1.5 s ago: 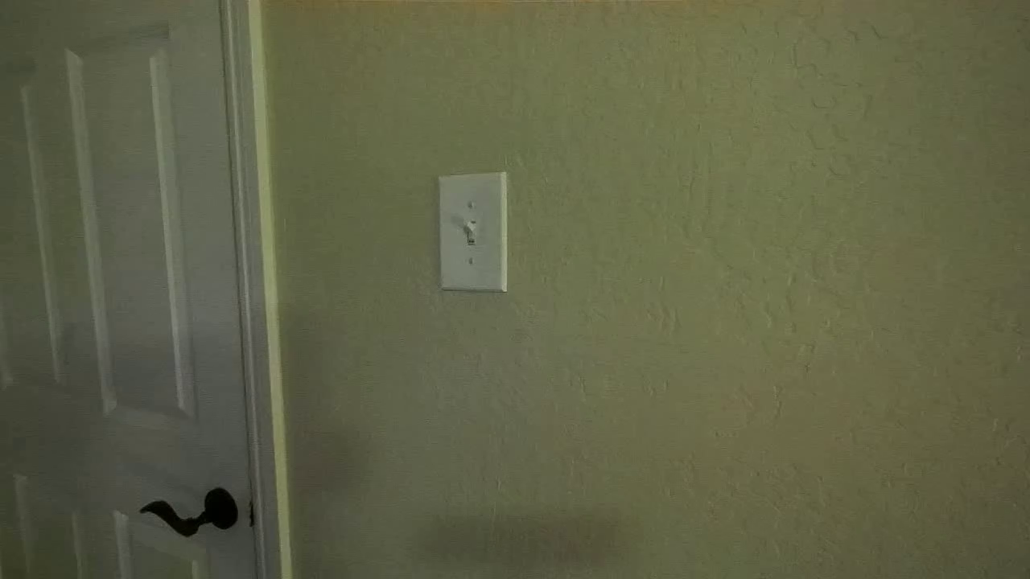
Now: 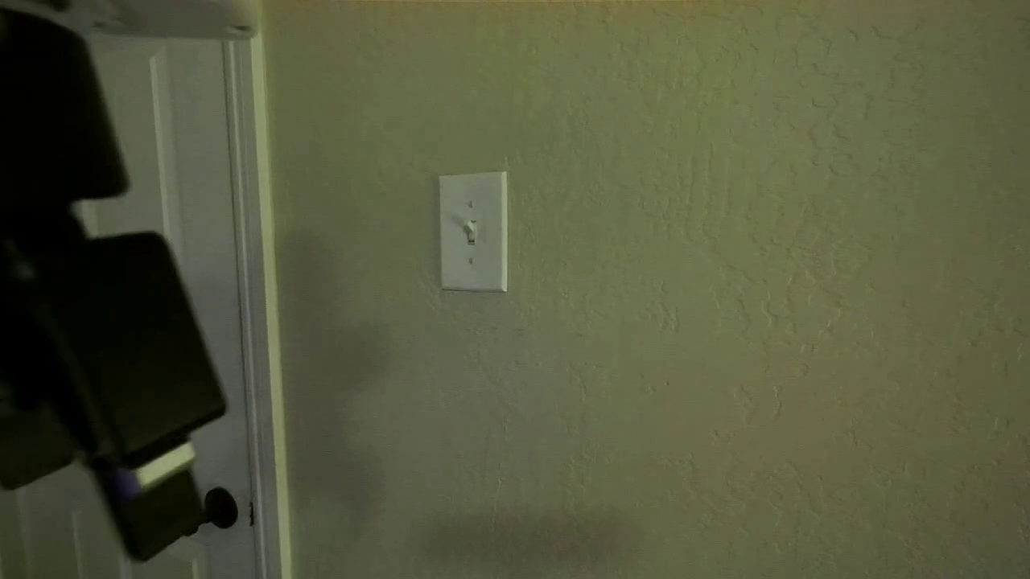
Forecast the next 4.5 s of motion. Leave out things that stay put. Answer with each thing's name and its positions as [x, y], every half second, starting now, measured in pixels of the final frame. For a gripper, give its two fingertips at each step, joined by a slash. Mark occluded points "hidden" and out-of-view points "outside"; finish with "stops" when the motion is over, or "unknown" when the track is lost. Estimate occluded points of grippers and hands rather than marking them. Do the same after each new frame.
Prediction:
black robot gripper: [167, 540]/[35, 474] [310, 467]/[195, 424] [337, 433]/[235, 393] [360, 382]/[278, 351] [409, 301]/[358, 290] [448, 233]/[426, 236] [463, 212]/[455, 214] [470, 230]/[462, 231] [445, 255]/[436, 255] [383, 276]/[372, 276]

